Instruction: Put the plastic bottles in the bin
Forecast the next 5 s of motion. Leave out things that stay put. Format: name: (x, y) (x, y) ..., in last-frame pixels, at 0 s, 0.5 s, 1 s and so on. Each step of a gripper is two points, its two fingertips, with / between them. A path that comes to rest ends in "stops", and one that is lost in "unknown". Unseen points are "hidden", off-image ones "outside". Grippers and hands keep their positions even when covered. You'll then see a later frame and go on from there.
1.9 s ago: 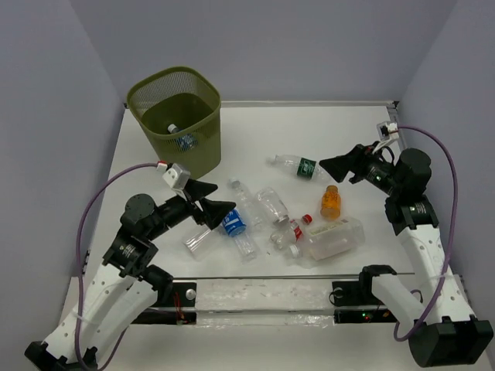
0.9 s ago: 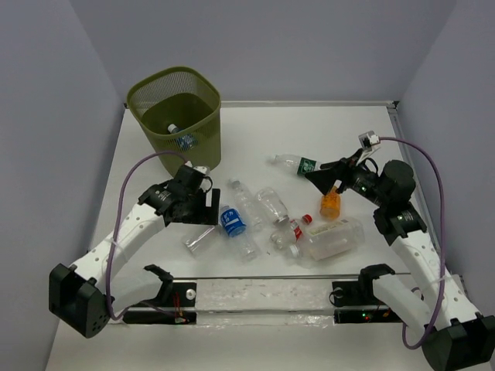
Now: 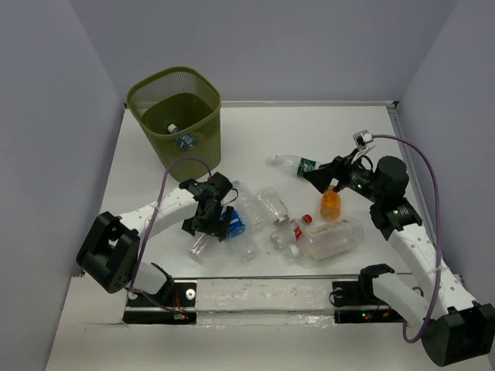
clear jar with silver lid: (204, 240) (206, 228) (207, 196) (199, 114) hidden (169, 126) stops
green-label bottle: (300, 167) (300, 167) (301, 164) (305, 148) (290, 123) (230, 98) (179, 85) (175, 119) (175, 134) stops
blue-label bottle: (237, 231) (238, 231) (239, 231) (238, 231) (238, 231) (238, 231) (238, 231) (238, 231) (238, 231) (229, 226) (205, 191)
robot's left gripper: (195, 234)/(220, 240) (199, 234)/(218, 238) (208, 194)/(229, 197) (209, 112)/(234, 110) (146, 68)/(171, 55) (147, 103)/(176, 93) (177, 198)/(200, 193) (201, 216)/(220, 210) (218, 227)/(240, 222) (221, 222)/(240, 217) (195, 185)/(215, 179)
robot's right gripper: (303, 172)/(317, 166) (304, 166)/(324, 161) (289, 168)/(307, 153) (292, 159)/(302, 149) (282, 111)/(298, 101) (224, 101)/(236, 90) (165, 73)/(179, 59) (182, 110)/(202, 94) (244, 176)/(263, 160) (250, 187)/(266, 177) (234, 187)/(252, 177)

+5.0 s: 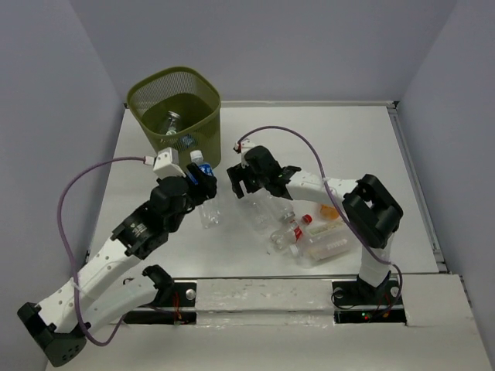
blue-label bottle: (205, 190) (156, 91) (186, 110) (189, 125) stops
clear bottle with white cap: (250, 205) (247, 207) (234, 188) (207, 116) (180, 106) (173, 113) (173, 123) stops
clear wide jar: (278, 206) (276, 209) (275, 209) (273, 208) (273, 208) (274, 208) (274, 208) (272, 208) (269, 197) (207, 106) (183, 97)
robot's left gripper: (195, 185)/(215, 178) (141, 87)/(165, 74) (143, 79)/(171, 65) (119, 114)/(148, 101) (186, 199)/(206, 193) (215, 203)/(234, 200) (244, 207)/(266, 201) (258, 204)/(279, 198) (256, 189)/(271, 185) (216, 101)/(232, 95) (137, 69)/(162, 52)
robot's right gripper: (234, 187)/(252, 177) (231, 197)/(245, 188) (215, 177)/(230, 166) (189, 101)/(207, 85) (158, 83)/(182, 64) (190, 85)/(214, 66) (271, 179)/(294, 167) (286, 203)/(309, 194) (294, 209)/(318, 205) (302, 205)/(326, 203) (302, 201)/(329, 199)

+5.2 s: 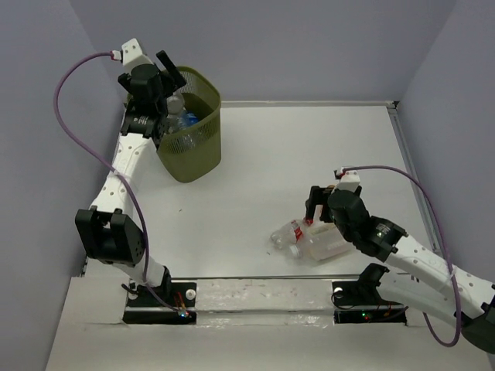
clear wide jar: (179, 104) (192, 109) (198, 111) stops
red-cap bottle: (290, 232) (290, 232) (291, 232) (292, 233) (292, 233) (294, 231) (287, 216) (254, 142) (185, 66) hidden (167, 126)
orange bottle: (330, 202) (330, 202) (330, 202) (330, 202) (330, 202) (324, 200) (321, 194) (326, 168) (313, 172) (248, 134) (182, 76)
robot's left gripper: (148, 82)/(174, 67) (235, 144)/(260, 151) (266, 208)/(287, 222) (271, 222)/(290, 238) (272, 228)/(290, 244) (269, 228)/(286, 241) (265, 219)/(281, 230) (230, 154)/(252, 158) (167, 90)/(194, 82) (150, 123)/(180, 114) (146, 154)/(175, 152)
robot's right gripper: (307, 199)/(335, 199) (345, 161)/(371, 168) (326, 176)/(354, 178) (320, 193)/(346, 195) (320, 198)/(346, 202) (315, 196)/(334, 199) (313, 189)/(330, 192) (320, 165)/(337, 167) (304, 172)/(319, 172) (240, 136)/(256, 131) (172, 77)/(192, 70)

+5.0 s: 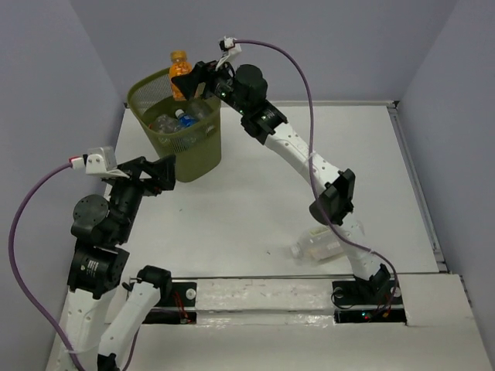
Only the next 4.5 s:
orange bottle: (181, 76) (175, 112) (169, 110) (171, 110) (171, 110) (171, 110) (171, 110) (171, 110) (169, 110) (166, 111)
large clear bottle: (329, 240) (329, 240) (329, 240) (329, 239) (321, 236) (303, 223) (252, 166) (202, 110) (188, 99) (186, 101)
robot's left gripper: (146, 154)/(175, 152) (192, 159)/(215, 171) (295, 210)/(315, 232) (322, 213)/(338, 236) (313, 229)/(328, 253) (294, 212)/(312, 231) (228, 120)/(257, 124) (163, 55)/(191, 47) (161, 81)/(190, 72) (159, 88)/(190, 85)
robot's right gripper: (172, 77)/(192, 70) (212, 94)/(235, 84) (340, 147)/(365, 146) (349, 160)/(375, 161) (345, 164)/(370, 163) (344, 166)/(368, 164) (360, 169)/(381, 166) (314, 178)/(336, 171) (305, 180)/(327, 172) (308, 174)/(330, 165)

